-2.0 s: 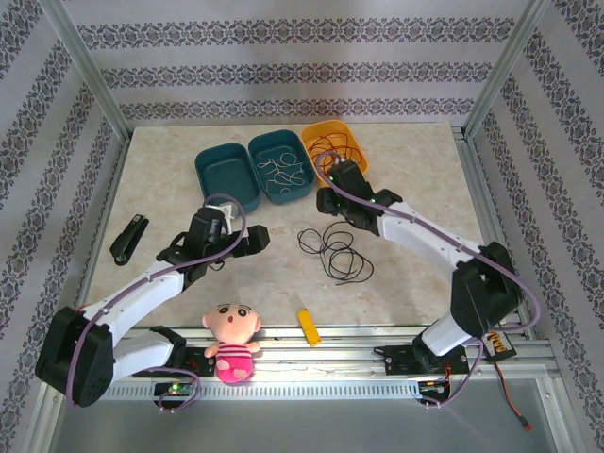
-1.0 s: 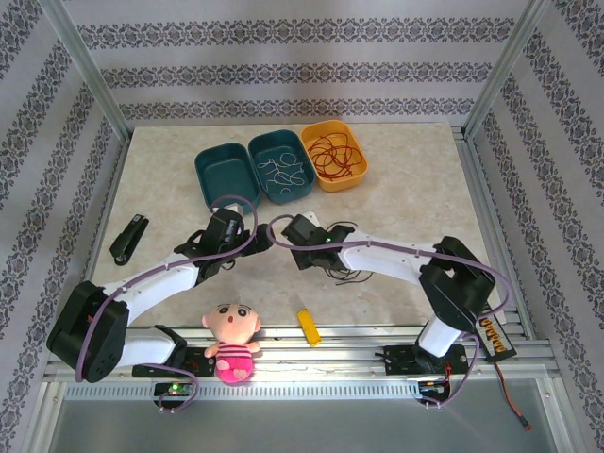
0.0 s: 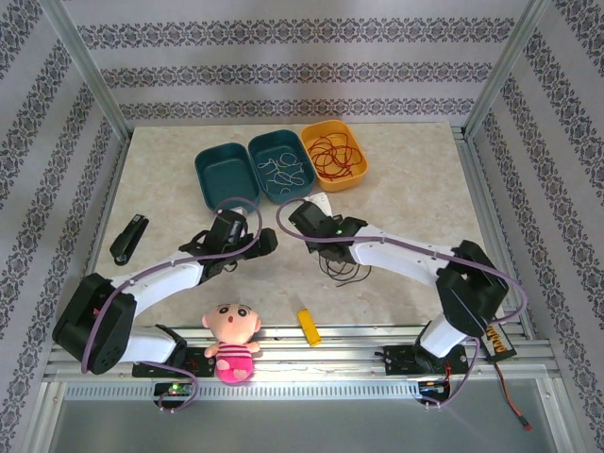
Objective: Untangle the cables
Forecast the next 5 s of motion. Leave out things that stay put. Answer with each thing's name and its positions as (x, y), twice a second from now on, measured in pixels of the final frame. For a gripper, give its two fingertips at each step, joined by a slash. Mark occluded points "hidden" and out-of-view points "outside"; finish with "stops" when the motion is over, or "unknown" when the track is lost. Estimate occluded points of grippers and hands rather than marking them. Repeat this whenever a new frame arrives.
white cable: (330, 251) (329, 251) (323, 251) (320, 249) (312, 244) (293, 221) (256, 185) (225, 162) (253, 152) (272, 159) (277, 165)
robot's left gripper: (243, 245)/(271, 238) (276, 233)/(296, 235) (294, 216)/(311, 221) (299, 218)/(313, 218) (310, 217)/(311, 217) (299, 198)/(299, 198) (247, 171)/(247, 171) (209, 127)/(209, 127) (251, 110)/(251, 110) (268, 117)/(268, 117) (280, 123)/(280, 123)
robot's right gripper: (323, 228)/(323, 228) (338, 226)/(338, 226) (333, 227)/(333, 227) (329, 225)/(329, 225) (329, 227)/(329, 227) (348, 227)/(348, 227) (354, 233)/(354, 233) (351, 234)/(351, 234) (347, 234)/(348, 234) stops

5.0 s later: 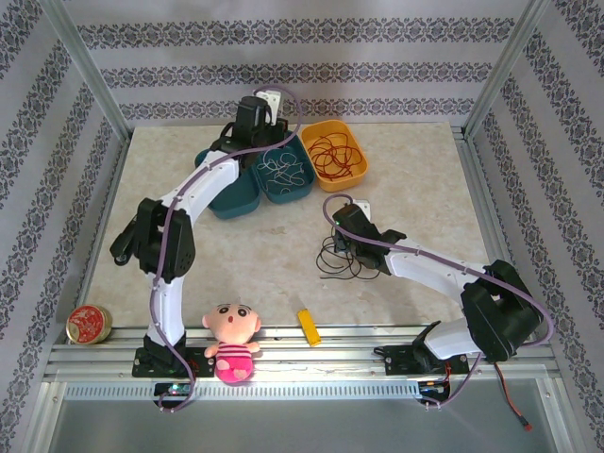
black cable: (336, 252) (336, 252) (334, 247) (333, 243) (333, 243) (333, 243) (333, 242) (333, 237) (332, 233) (310, 214) (258, 180)
black cable: (354, 259) (354, 259) (355, 259) (357, 259) (357, 259) (357, 259) (358, 258) (360, 256) (362, 254) stops
black cable: (338, 260) (338, 260) (338, 260) (338, 260) (338, 260) (338, 260) (338, 259) (339, 256) (339, 253) (339, 250) (339, 247)
robot's left gripper: (280, 123)/(280, 123) (281, 140)/(286, 140) (278, 149)/(294, 149) (270, 181)/(292, 180) (293, 214)/(312, 211) (304, 217)/(319, 215) (317, 221)/(324, 220) (321, 220)/(321, 220) (320, 197)/(321, 197) (305, 175)/(305, 175) (252, 161)/(252, 161)
robot's right gripper: (346, 234)/(347, 234) (344, 233)/(349, 233) (344, 231)/(352, 232) (349, 225)/(370, 230) (345, 233)/(369, 241) (338, 232)/(360, 240) (338, 232)/(357, 238) (346, 236)/(356, 240) (364, 233)/(364, 233) (372, 236)/(372, 236) (374, 239)/(374, 239)

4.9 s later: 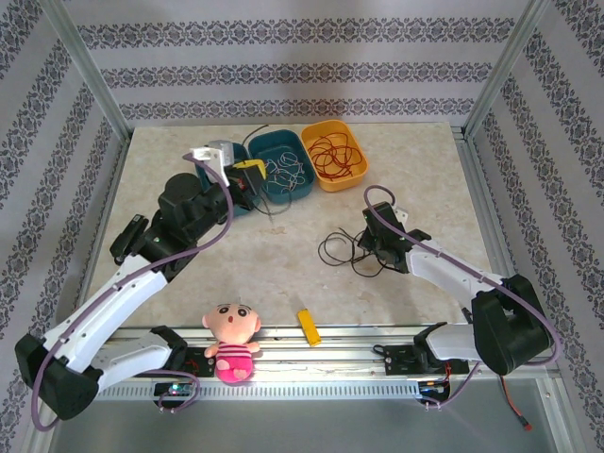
black cable: (266, 181) (227, 175) (226, 176) (229, 180) (229, 184) stops
black cable: (366, 255) (366, 255) (366, 255) (366, 255) (366, 255) (366, 255) (366, 255) (355, 237) (348, 224) (344, 216) (344, 215)
robot's left gripper: (261, 163)/(261, 163) (224, 151)/(225, 151) (213, 139)/(213, 139) (221, 143)/(221, 143) (225, 158)/(228, 158) (219, 167)/(237, 166) (214, 167)/(241, 162) (229, 183)/(257, 182) (256, 191)/(283, 197) (308, 215)/(323, 222) (328, 214)/(339, 220)
robot's right gripper: (374, 239)/(374, 239) (375, 240)/(375, 240) (375, 239)/(375, 239) (375, 239)/(375, 239) (374, 239)/(374, 239) (374, 237)/(374, 237) (373, 237)/(373, 237) (360, 222)/(360, 222) (359, 205)/(359, 205) (354, 201)/(354, 201) (353, 200)/(353, 200)

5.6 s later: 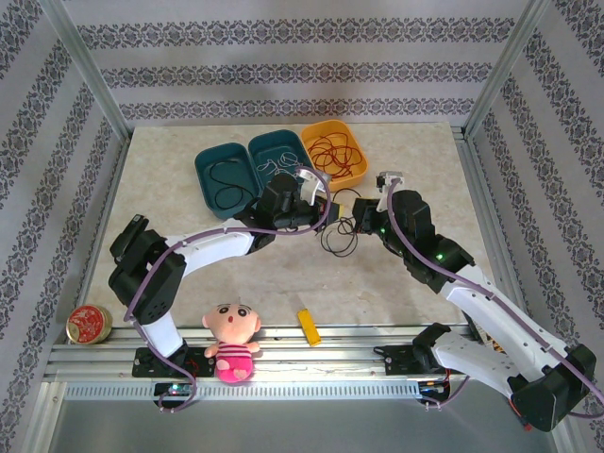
black cable: (345, 213) (352, 201) (346, 199) (288, 187) (239, 154) (226, 159) (226, 179) (229, 186) stops
robot's left gripper: (342, 207)/(342, 207) (335, 199)/(335, 199) (326, 192)/(326, 192) (272, 161)/(272, 161) (231, 144)/(231, 144) (217, 150)/(217, 150) (212, 168)/(212, 168) (216, 173)/(216, 173) (223, 178)/(223, 178) (218, 172)/(226, 169) (205, 163)/(223, 158)
robot's right gripper: (356, 201)/(357, 201) (385, 210)/(397, 215) (379, 225)/(390, 231) (367, 222)/(386, 230) (362, 219)/(390, 230) (365, 221)/(394, 233) stops

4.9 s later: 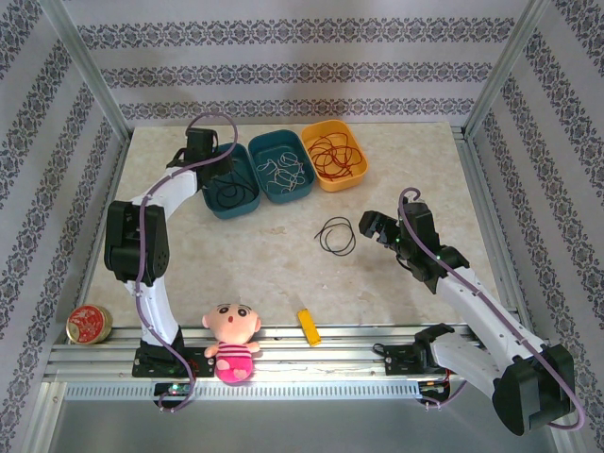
black cable: (336, 236) (336, 236) (336, 236) (336, 236) (336, 236) (334, 234) (325, 233) (316, 226) (314, 215) (313, 210) (310, 209)
robot's left gripper: (207, 166)/(224, 161) (203, 164)/(226, 158) (198, 175)/(229, 167) (188, 190)/(219, 179) (191, 196)/(221, 184) (192, 196)/(222, 184) (193, 198)/(222, 186) (207, 203)/(235, 192) (253, 210)/(278, 207) (281, 213)/(302, 212) (300, 207)/(302, 207)
robot's right gripper: (367, 219)/(396, 231) (367, 219)/(396, 232) (353, 228)/(381, 233) (343, 229)/(359, 229) (347, 234)/(358, 234) (349, 232)/(350, 232) (343, 234)/(343, 234) (331, 220)/(331, 220) (332, 211)/(332, 211) (329, 207)/(329, 207) (328, 210)/(328, 210)

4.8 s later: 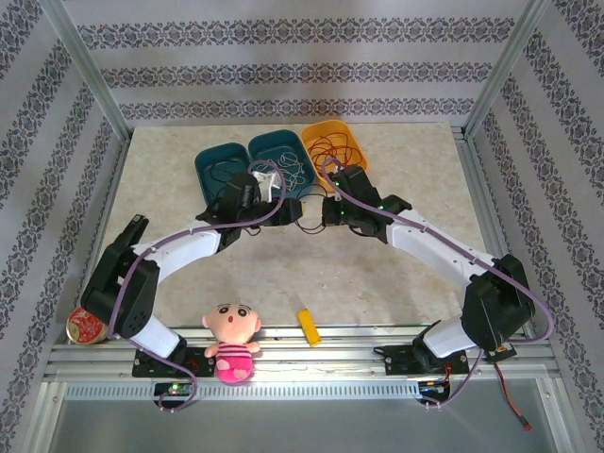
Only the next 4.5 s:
black cable: (311, 210) (309, 208) (283, 202) (258, 196) (232, 190) stops
robot's left gripper: (295, 209)/(304, 208) (298, 203)/(299, 203) (244, 173)/(245, 173) (222, 166)/(223, 166) (225, 172)/(228, 171) (216, 180)/(233, 175) (186, 169)/(218, 161) (162, 210)/(196, 201) (158, 228)/(193, 219) (164, 231)/(198, 226)
robot's right gripper: (327, 208)/(327, 208) (324, 209)/(336, 208) (327, 213)/(360, 212) (333, 210)/(366, 211) (333, 210)/(367, 211) (335, 210)/(369, 211) (344, 212)/(378, 215) (369, 215)/(403, 222) (398, 224)/(434, 232) (417, 226)/(453, 236)

